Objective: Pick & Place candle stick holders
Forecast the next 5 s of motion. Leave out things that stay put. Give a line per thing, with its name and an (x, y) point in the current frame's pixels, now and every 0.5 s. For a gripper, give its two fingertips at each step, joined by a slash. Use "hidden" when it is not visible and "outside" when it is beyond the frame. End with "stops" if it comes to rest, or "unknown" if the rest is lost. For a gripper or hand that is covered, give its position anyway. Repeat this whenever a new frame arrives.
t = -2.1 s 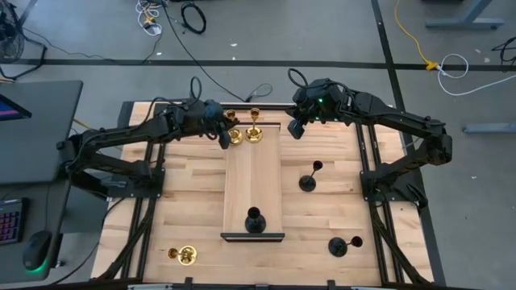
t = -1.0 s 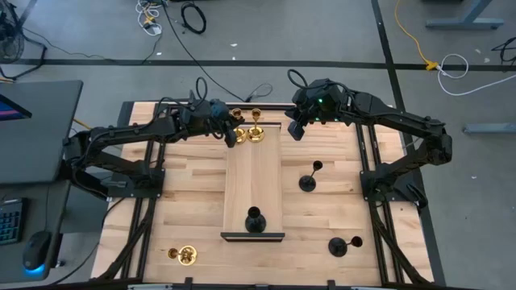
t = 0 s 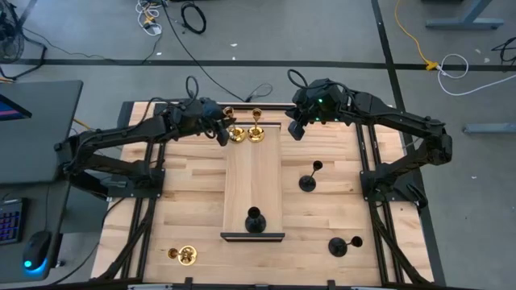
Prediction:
tall gold candlestick holder: (184, 255) (184, 255) (184, 255) (184, 255) (184, 255) (184, 255) (185, 256) (185, 257) (184, 255) (187, 239) (194, 202)
robot's left gripper: (233, 114)/(237, 119) (223, 120)/(227, 128) (205, 155)/(204, 165) (180, 200)/(175, 206) (170, 224)/(165, 230) (173, 243)/(166, 253) (183, 251)/(176, 262) (189, 253)/(183, 265) (191, 252)/(188, 260) (196, 235)/(194, 243) (184, 180)/(185, 187)

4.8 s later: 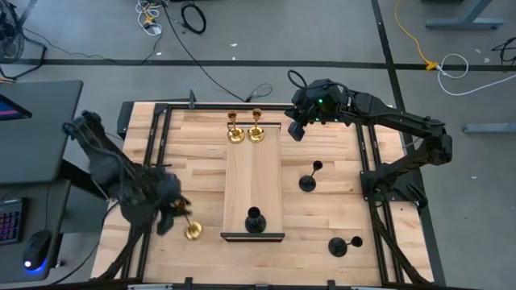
tall gold candlestick holder: (188, 221) (202, 175) (222, 139) (255, 140) (263, 142) (263, 141) (264, 137) (270, 128) (278, 116) (287, 101) (300, 95)
robot's left gripper: (192, 206)/(192, 213) (181, 141)/(183, 147) (220, 117)/(222, 125) (257, 121)/(258, 127) (263, 121)/(264, 128) (263, 121)/(264, 127) (262, 120)/(264, 127) (257, 109)/(260, 120) (237, 98)/(238, 110) (234, 105)/(235, 116) (230, 109)/(231, 121)
robot's right gripper: (285, 113)/(286, 111) (276, 112)/(277, 110) (271, 123)/(271, 120) (271, 146)/(269, 142) (262, 146)/(261, 134) (250, 144)/(250, 135) (250, 137)/(250, 136) (255, 129)/(255, 129) (267, 112)/(267, 111) (274, 98)/(274, 98) (290, 86)/(290, 86)

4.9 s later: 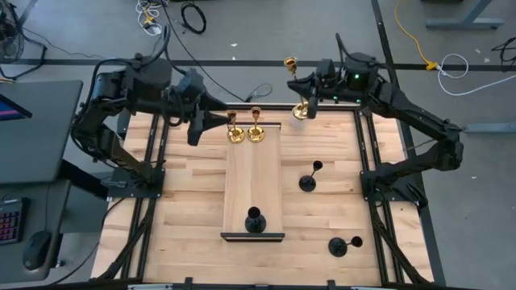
tall gold candlestick holder: (298, 90) (309, 115) (294, 127) (284, 128) (280, 124) (277, 122) stops
robot's right gripper: (287, 86)/(287, 85) (299, 108)/(299, 107) (287, 123)/(287, 123) (277, 121)/(277, 121) (268, 117)/(268, 117) (267, 118)/(267, 118) (267, 117)/(267, 117) (265, 120)/(265, 118) (267, 120)/(267, 116) (273, 123)/(274, 115) (296, 131)/(298, 124)

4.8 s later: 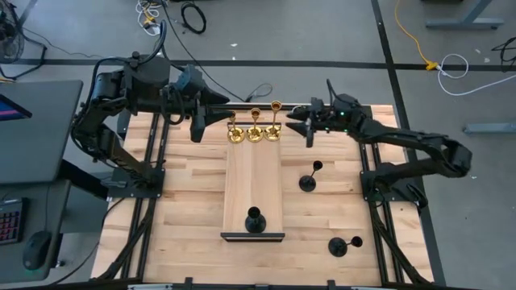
black candlestick holder: (310, 177) (310, 177) (310, 177) (310, 177) (310, 177) (310, 177) (310, 180) (314, 164) (319, 149) (301, 138) (267, 132)
robot's right gripper: (285, 124)/(286, 116) (317, 145)/(318, 137) (325, 162)/(326, 155) (316, 176)/(316, 170) (310, 175)/(310, 169) (308, 176)/(309, 170) (309, 173)/(309, 172) (309, 172)/(309, 171) (319, 145)/(319, 145) (304, 127)/(304, 127) (265, 122)/(265, 122)

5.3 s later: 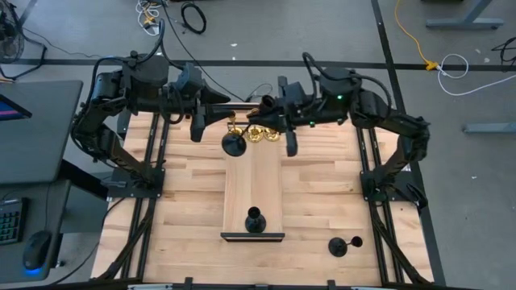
black candlestick holder: (247, 128) (242, 123) (240, 123) (240, 124) (241, 125) (240, 124) (236, 133) (231, 145) (225, 160) (219, 186) (222, 204)
robot's left gripper: (232, 101)/(234, 112) (233, 106)/(235, 118) (248, 118)/(250, 130) (249, 119)/(251, 129) (250, 124)/(250, 125) (250, 123)/(250, 123) (249, 120)/(249, 121) (243, 133)/(243, 134) (234, 158)/(234, 159) (228, 184)/(228, 184) (233, 201)/(233, 202)
robot's right gripper: (249, 120)/(249, 120) (240, 112)/(240, 112) (241, 113)/(241, 113) (241, 114)/(241, 114) (241, 115)/(241, 115) (242, 117)/(242, 113) (263, 119)/(264, 105) (282, 125)/(283, 111) (286, 130)/(287, 117) stops

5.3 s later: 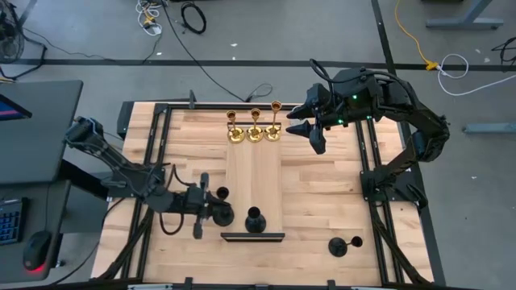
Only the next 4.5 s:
black candlestick holder: (223, 208) (227, 212) (231, 216) stops
robot's left gripper: (232, 206)/(232, 206) (231, 211)/(230, 211) (239, 215)/(239, 216) (241, 214)/(241, 215) (241, 215)/(240, 219) (241, 215)/(240, 220) (241, 215)/(240, 219) (240, 211)/(237, 222) (234, 203)/(225, 219) (222, 164)/(218, 182)
robot's right gripper: (286, 130)/(288, 118) (286, 130)/(288, 118) (286, 131)/(288, 118) (288, 134)/(289, 121) (288, 134)/(289, 121) (288, 134)/(289, 121) (289, 136)/(290, 122) (290, 136)/(290, 122) (290, 136)/(290, 122) (294, 140)/(294, 127)

